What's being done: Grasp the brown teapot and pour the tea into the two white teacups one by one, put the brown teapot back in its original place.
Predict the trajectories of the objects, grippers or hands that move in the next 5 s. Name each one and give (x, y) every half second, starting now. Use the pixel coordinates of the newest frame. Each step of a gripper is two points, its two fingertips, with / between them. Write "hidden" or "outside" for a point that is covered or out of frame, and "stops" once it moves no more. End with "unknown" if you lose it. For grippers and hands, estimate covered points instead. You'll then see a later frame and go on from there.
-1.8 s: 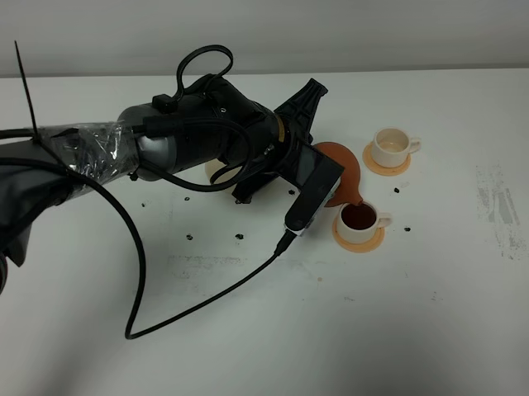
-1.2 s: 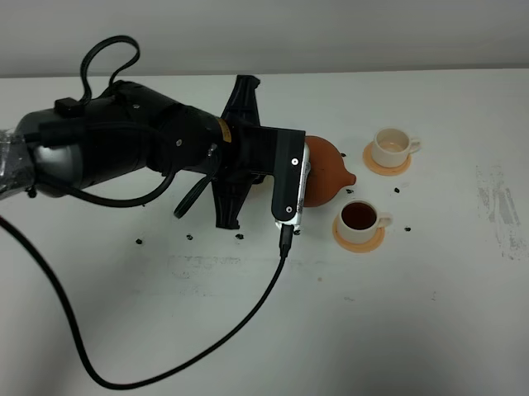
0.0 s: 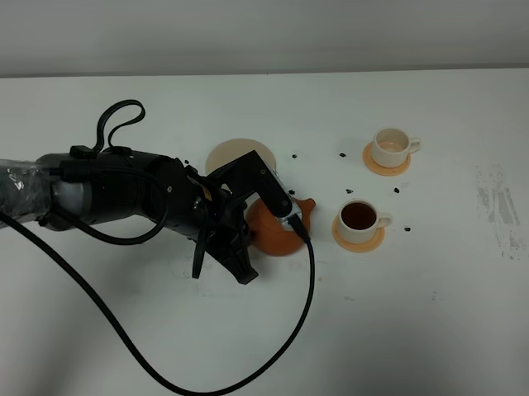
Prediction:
brown teapot: (277, 226) (300, 175) (323, 124) (337, 113) (348, 113) (353, 110) (356, 104) (362, 102) (365, 102) (368, 101) (372, 98)
black robot gripper: (245, 238)/(240, 232) (269, 187)/(264, 180) (293, 135)/(288, 129) (305, 119)/(303, 112) (314, 115)/(314, 107) (319, 107)/(321, 99) (324, 97)/(327, 90) (332, 91)/(337, 85) (337, 88)/(343, 82) (342, 86)/(347, 80) (346, 83)/(352, 77)

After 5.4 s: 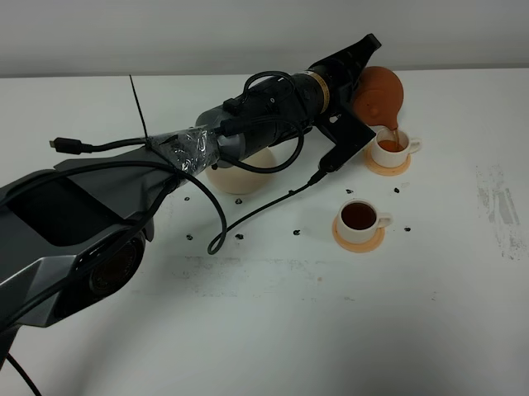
brown teapot: (376, 96) (376, 93) (378, 92) (384, 89) (385, 89) (384, 90) (385, 89) (384, 81) (360, 89) (323, 123) (321, 144)
black robot gripper: (350, 79)/(356, 74) (352, 75)/(358, 71) (354, 72)/(361, 68) (360, 69)/(366, 65) (360, 68)/(367, 65) (361, 68)/(368, 64) (362, 67)/(368, 64) (357, 64)/(363, 59) (328, 80)/(332, 74) (289, 127)/(288, 120) (291, 156)/(286, 150)

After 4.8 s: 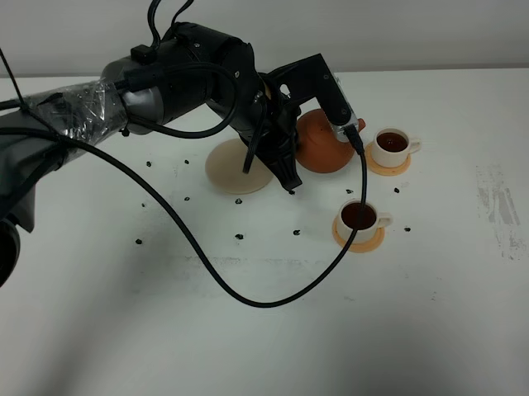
brown teapot: (322, 142) (319, 147) (315, 152) (290, 138) (244, 140) (235, 146) (237, 155) (233, 157) stops
black robot gripper: (292, 153)/(287, 147) (290, 160)/(284, 154) (288, 167)/(282, 161) (263, 155)/(257, 149) (217, 158)/(211, 153) (210, 166)/(203, 160) (213, 175)/(207, 169) (209, 173)/(198, 164) (207, 153)/(171, 130) (107, 118)/(60, 99) outside

